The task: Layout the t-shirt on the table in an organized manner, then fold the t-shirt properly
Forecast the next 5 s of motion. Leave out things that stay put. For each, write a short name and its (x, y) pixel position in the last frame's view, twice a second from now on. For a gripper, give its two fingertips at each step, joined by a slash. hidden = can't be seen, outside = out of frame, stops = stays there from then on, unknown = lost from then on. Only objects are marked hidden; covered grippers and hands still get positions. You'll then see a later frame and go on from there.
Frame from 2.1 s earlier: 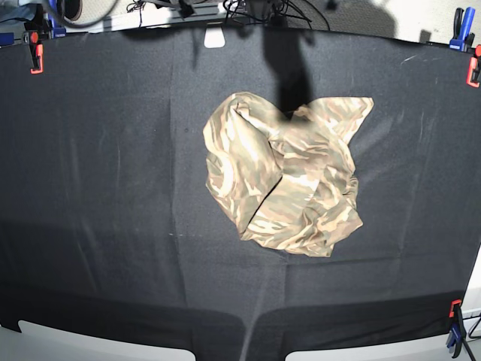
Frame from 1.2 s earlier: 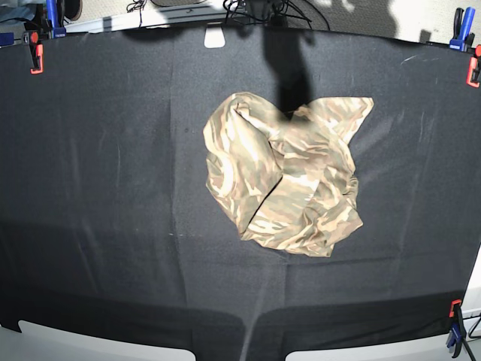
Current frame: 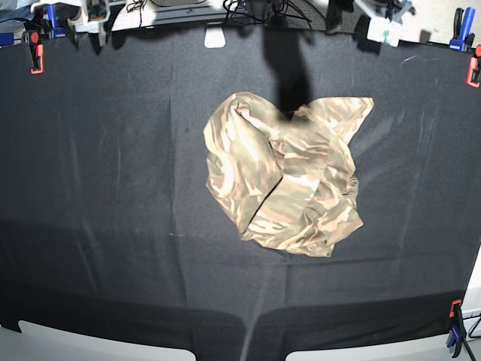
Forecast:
robot's left gripper: (350, 38)/(326, 32) (353, 78)/(329, 72) (355, 137)/(331, 130) (362, 199)/(336, 192) (367, 197)/(340, 190) (365, 187)/(339, 180) stops
robot's right gripper: (118, 36)/(96, 43) (121, 57)/(99, 67) (109, 166)/(84, 170) (173, 193)/(153, 208) (249, 174)/(238, 197) (236, 184)/(233, 204) (267, 180)/(268, 191) (250, 237)/(250, 237) (107, 330)/(107, 331) (185, 263)/(185, 263) (249, 175)/(249, 176)

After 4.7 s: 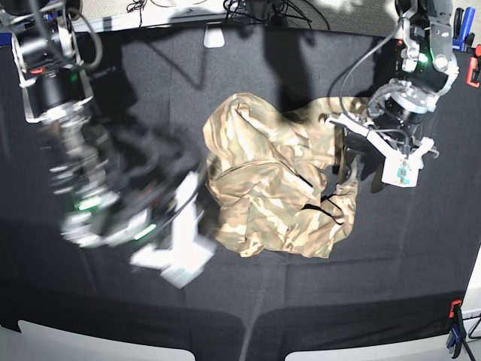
camouflage t-shirt: (280, 177) (280, 177) (280, 177) (280, 177) (280, 177) (280, 177) (279, 180) (271, 197) (250, 218) (219, 229) (223, 221)
robot's right gripper: (217, 214)/(217, 215) (243, 167)/(243, 168) (220, 145)/(217, 172) (210, 155)/(208, 180) (211, 155)/(211, 178) (231, 168)/(230, 178) (230, 192)/(230, 192) (187, 317)/(187, 317) outside outside outside

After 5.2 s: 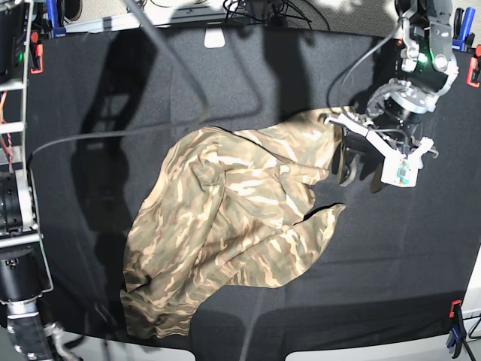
camouflage t-shirt: (225, 218) (225, 218) (225, 218) (225, 218) (225, 218) (225, 218) (225, 217) (223, 215) (216, 207) (195, 193) (144, 193)
robot's right gripper: outside (193, 277)/(179, 293) (257, 180)/(249, 208) (238, 118)/(232, 140) (223, 121)/(216, 138) (220, 141)/(219, 143) (206, 140)/(206, 141) (168, 151)/(168, 152) (127, 144)/(127, 144) (69, 146)/(68, 147) outside

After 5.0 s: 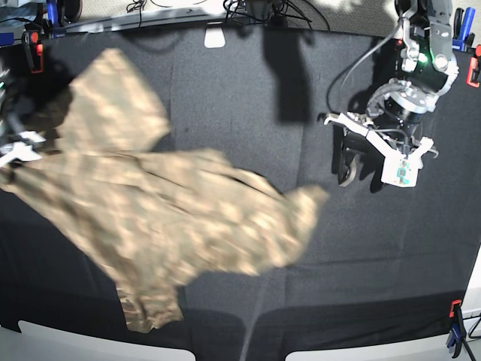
camouflage t-shirt: (144, 193) (128, 186) (128, 183) (129, 183) (129, 183) (129, 184) (129, 185) (136, 193) (167, 213) (222, 238) (233, 241)
robot's left gripper: (365, 187)/(339, 180) (341, 171)/(317, 160) (284, 175)/(264, 158) (285, 180)/(267, 164) (284, 174)/(267, 159) (277, 187)/(277, 187) (280, 237)/(279, 236) (311, 276)/(310, 275) (358, 322)/(357, 321) (425, 347)/(424, 347) (439, 331)/(424, 325)
robot's right gripper: outside outside outside outside outside outside (2, 232)/outside (40, 237)/(29, 246) (79, 235)/(67, 244) (99, 220)/(87, 229) (106, 220)/(94, 229)

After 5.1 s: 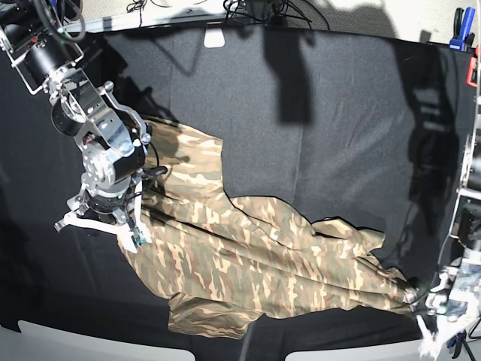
robot's left gripper: (438, 315)/(422, 311) (389, 249)/(374, 243) (386, 241)/(373, 235) (372, 230)/(360, 221) (353, 245)/(352, 245) (363, 241)/(362, 241) (354, 235)/(354, 235) stops
robot's right gripper: (106, 220)/(94, 229) (106, 220)/(94, 229) (106, 220)/(94, 229) (106, 220)/(94, 229) (106, 220)/(94, 229) (146, 187)/(133, 198) (167, 121)/(156, 133) (161, 110)/(152, 125) (168, 107)/(157, 127) (160, 130)/(150, 148) (164, 118)/(157, 135)

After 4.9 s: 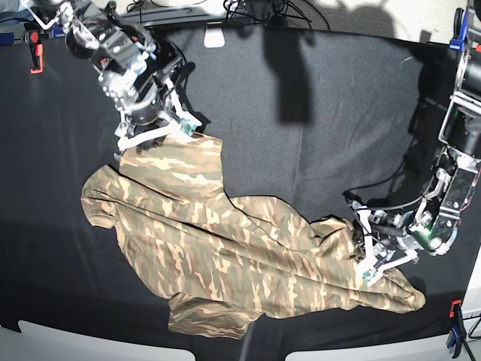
camouflage t-shirt: (233, 241) (233, 241) (233, 241) (234, 241) (234, 241) (235, 238) (237, 236) (242, 232) (251, 219) (256, 210) (257, 207)
robot's left gripper: (354, 236)/(353, 236) (354, 236)/(353, 236) (354, 236)/(353, 236) (354, 236)/(353, 236) (372, 237)/(372, 237) (395, 229)/(395, 229) (416, 230)/(415, 229) (433, 211)/(432, 211) (426, 183)/(426, 183) (431, 161)/(431, 161) (415, 169)/(415, 169)
robot's right gripper: (164, 120)/(156, 137) (154, 106)/(150, 123) (151, 116)/(145, 133) (159, 124)/(159, 124) (162, 121)/(162, 122) (171, 105)/(171, 106) (96, 149)/(95, 150) (99, 164)/(99, 164) (93, 122)/(93, 122) (109, 108)/(109, 108) (134, 115)/(134, 115)

